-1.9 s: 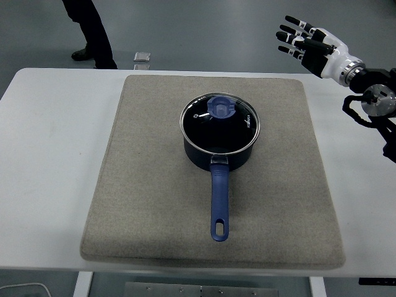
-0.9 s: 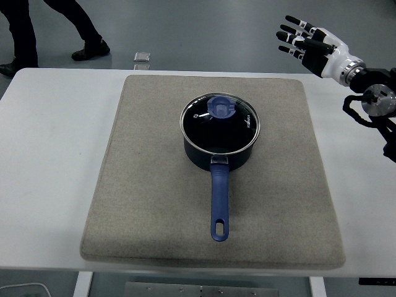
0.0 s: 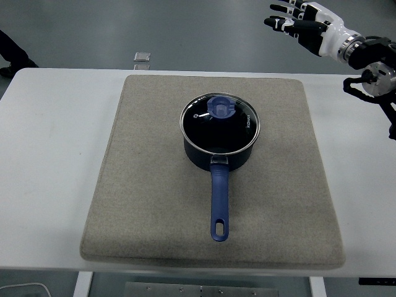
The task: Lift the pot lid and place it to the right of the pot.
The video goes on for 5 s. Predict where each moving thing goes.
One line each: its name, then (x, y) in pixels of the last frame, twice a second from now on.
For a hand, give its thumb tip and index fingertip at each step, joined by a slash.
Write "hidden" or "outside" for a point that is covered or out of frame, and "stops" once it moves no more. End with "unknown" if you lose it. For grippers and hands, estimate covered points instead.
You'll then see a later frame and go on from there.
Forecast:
glass lid with blue knob: (220, 123) (220, 123) (220, 123) (220, 123) (220, 123) (220, 123) (220, 123) (220, 123) (220, 122) (224, 116) (250, 105)
white and black robot hand: (265, 22)/(278, 0) (256, 38)/(262, 1) (235, 86)/(218, 44) (243, 105)/(207, 71) (240, 114)/(202, 84) (239, 119)/(201, 94) (239, 119)/(205, 98) (239, 118)/(205, 99) (238, 117)/(206, 98) (242, 110)/(210, 92) (263, 99)/(236, 80)

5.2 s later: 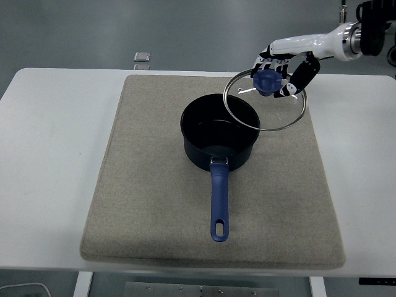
glass lid with blue knob: (265, 100) (295, 108) (295, 131) (290, 139) (288, 143) stops
white and black robot hand: (275, 95)/(252, 74) (304, 104)/(283, 84) (303, 128)/(285, 108) (297, 137)/(280, 117) (295, 143)/(277, 122) (294, 142)/(277, 121) (295, 137)/(275, 105) (285, 94)/(270, 55) (269, 53)/(268, 19) (279, 38)/(285, 20) (277, 48)/(283, 33)

